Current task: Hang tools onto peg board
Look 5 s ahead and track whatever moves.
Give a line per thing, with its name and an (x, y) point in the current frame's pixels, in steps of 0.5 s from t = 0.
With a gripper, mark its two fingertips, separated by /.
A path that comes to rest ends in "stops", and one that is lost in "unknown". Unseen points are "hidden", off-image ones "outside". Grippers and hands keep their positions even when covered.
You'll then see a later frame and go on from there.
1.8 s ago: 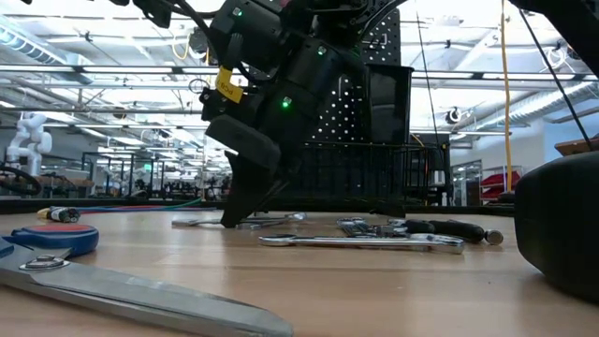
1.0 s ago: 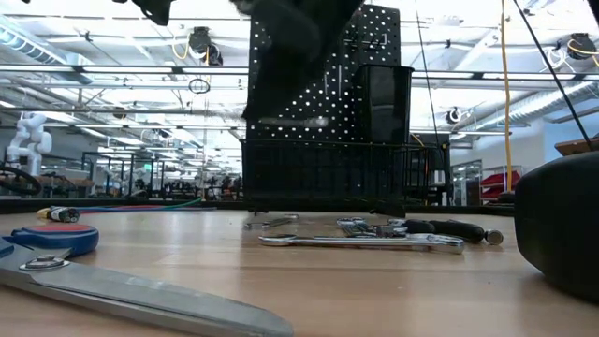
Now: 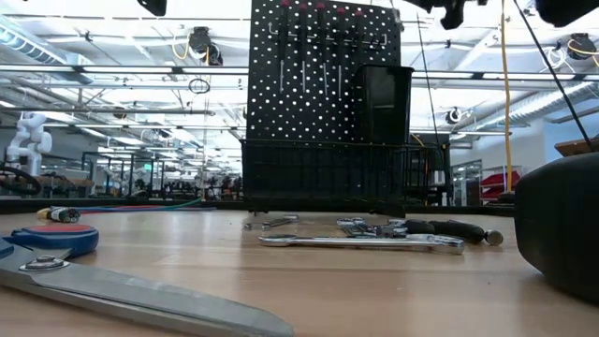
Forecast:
small silver wrench: (393, 7) (381, 25) hidden hidden hidden hidden hidden hidden hidden hidden hidden
robot's left gripper: outside outside outside outside outside outside (243, 25)/(231, 12) (255, 118)/(246, 110) (258, 112)/(249, 103) stops
robot's right gripper: outside (374, 19)/(375, 20) (364, 43)/(366, 44) (359, 53)/(363, 54) (363, 35)/(370, 36) (358, 26)/(357, 35) (379, 76)/(368, 80) (373, 178)/(359, 171) (400, 231)/(383, 223) (404, 232)/(385, 222) (400, 232)/(379, 222)

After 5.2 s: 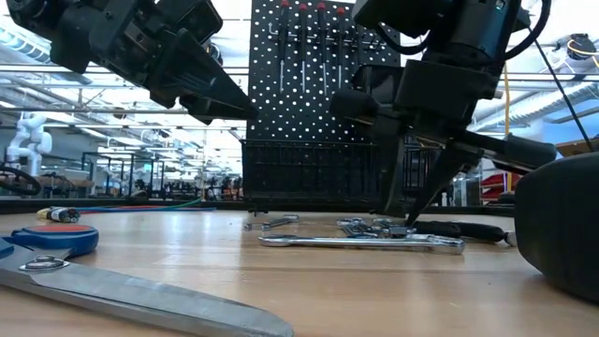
medium silver wrench: (391, 227) (394, 227) (383, 223) (382, 137) (384, 30) (400, 5) (392, 18) (386, 48) (386, 60) hidden hidden
slim silver wrench: (354, 228) (354, 228) (327, 229) (320, 229) stops
robot's left gripper: (258, 112)/(249, 103) (257, 113)/(248, 104) (257, 113)/(248, 104) (257, 113)/(247, 104) (270, 69)/(260, 56) (275, 31)/(279, 22) outside outside outside outside (273, 2)/outside
robot's right gripper: (403, 234)/(381, 224) (401, 263)/(382, 255) (387, 249)/(386, 249) (361, 149)/(361, 149) (369, 33)/(369, 33) outside (385, 27)/(385, 27) (381, 52)/(381, 52) (382, 62)/(383, 62) (380, 62)/(385, 62) (377, 52)/(388, 53)

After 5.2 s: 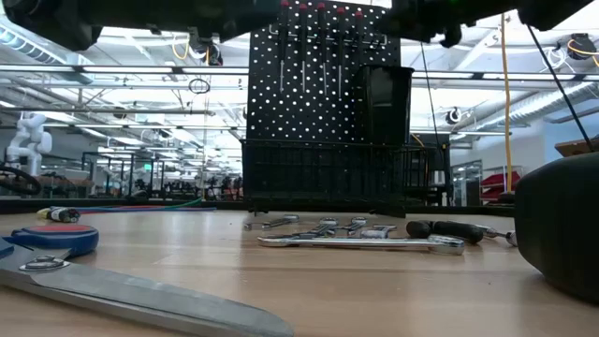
large silver combination wrench: (361, 242) (361, 242) (361, 242) (361, 242) (361, 240) (361, 234) (361, 228) (358, 234) (359, 242) (372, 242) (374, 242)
robot's left gripper: (276, 12)/(282, 5) (282, 56)/(280, 48) (279, 63)/(274, 53) (279, 64)/(274, 54) (278, 67)/(273, 57) (277, 68)/(273, 57) (278, 68)/(273, 57) (277, 69)/(272, 58) (277, 68)/(272, 58) (277, 69)/(272, 59) (282, 53)/(275, 38)
robot's right gripper: (372, 33)/(382, 38) (366, 17)/(362, 29) (365, 117)/(359, 131) (365, 201)/(355, 206) (353, 261)/(348, 255) (391, 274)/(390, 272) (375, 246)/(374, 245) (348, 187)/(348, 187) (355, 221)/(352, 218) (407, 259)/(396, 250) (420, 213)/(415, 212)

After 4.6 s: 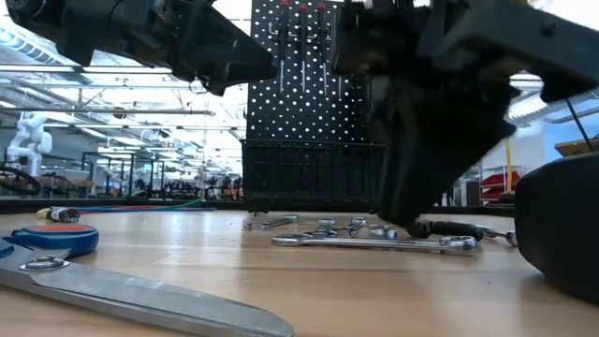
large silver combination wrench: (374, 242) (374, 242) (374, 242) (376, 234) (368, 233) (361, 232) (357, 232) (352, 231) (352, 230) (348, 213) (347, 195)
slim silver wrench: (323, 229) (323, 229) (323, 229) (323, 229) (323, 229) (323, 229) (322, 229) (320, 229) (314, 229) (309, 227) (308, 227)
robot's left gripper: (277, 69)/(272, 59) (289, 57)/(283, 43) (315, 96)/(310, 85) (314, 100)/(308, 89) (291, 133)/(274, 122) (325, 192)/(316, 200) (324, 227)/(312, 238) (318, 234)/(309, 240) (314, 237)/(310, 240) (320, 202)/(319, 203) (329, 194)/(328, 195)
robot's right gripper: (395, 243)/(386, 236) (442, 218)/(441, 218) (457, 220)/(457, 220) (465, 259)/(465, 259) (453, 282)/(453, 282) (446, 282)/(446, 282) (438, 280)/(438, 280) (433, 279)/(433, 279) (416, 264)/(415, 263) (376, 189)/(369, 186) (339, 192)/(340, 188)

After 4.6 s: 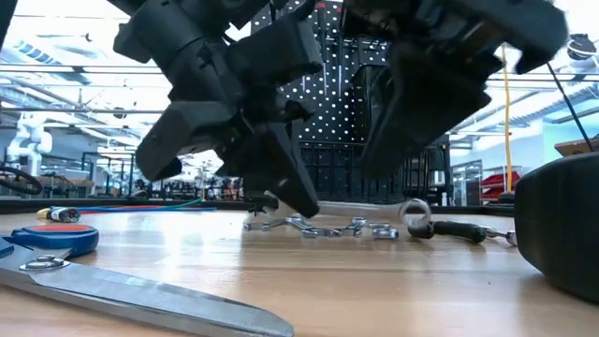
large silver combination wrench: (347, 209) (347, 192) (347, 175) (346, 166) (352, 171) (367, 178) (344, 76) (317, 3) (310, 4) (307, 16) (304, 34)
robot's left gripper: (318, 204)/(316, 205) (329, 194)/(327, 195) (321, 164)/(320, 165) (320, 165)/(318, 166) (322, 162)/(318, 167) (293, 157)/(283, 164) (258, 17)/(243, 3) outside outside outside outside
robot's right gripper: (367, 192)/(362, 188) (338, 197)/(339, 193) (343, 205)/(344, 200) (338, 201)/(339, 198) (340, 200)/(340, 200) (359, 204)/(359, 204) (304, 109)/(304, 110) outside (280, 11)/(280, 12) (274, 42)/(274, 42) (273, 43)/(273, 43)

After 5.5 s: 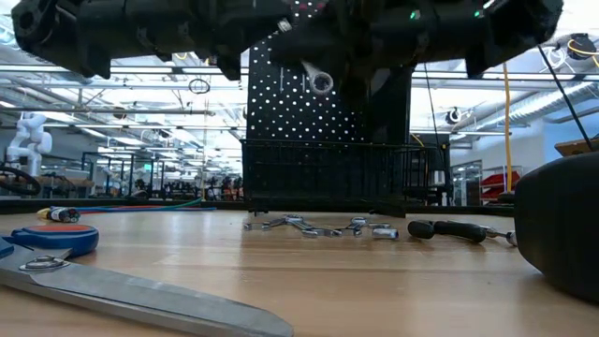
large silver combination wrench: (300, 51) (294, 79) (288, 106) (286, 110) (287, 111) (321, 74) (387, 5) (396, 18) (394, 56) hidden hidden
robot's left gripper: (290, 9)/(290, 7) (297, 56)/(297, 55) (294, 72)/(294, 71) (292, 79)/(292, 77) (292, 82)/(291, 77) (290, 101)/(286, 91) (289, 108)/(286, 99) stops
robot's right gripper: (268, 55)/(270, 67) (259, 93)/(263, 102) (268, 112)/(271, 120) (268, 114)/(271, 119) (272, 121)/(272, 121) (304, 76)/(304, 77) outside (391, 29)/(391, 29) (388, 59)/(389, 59) (387, 61)/(390, 62) (387, 52)/(400, 53)

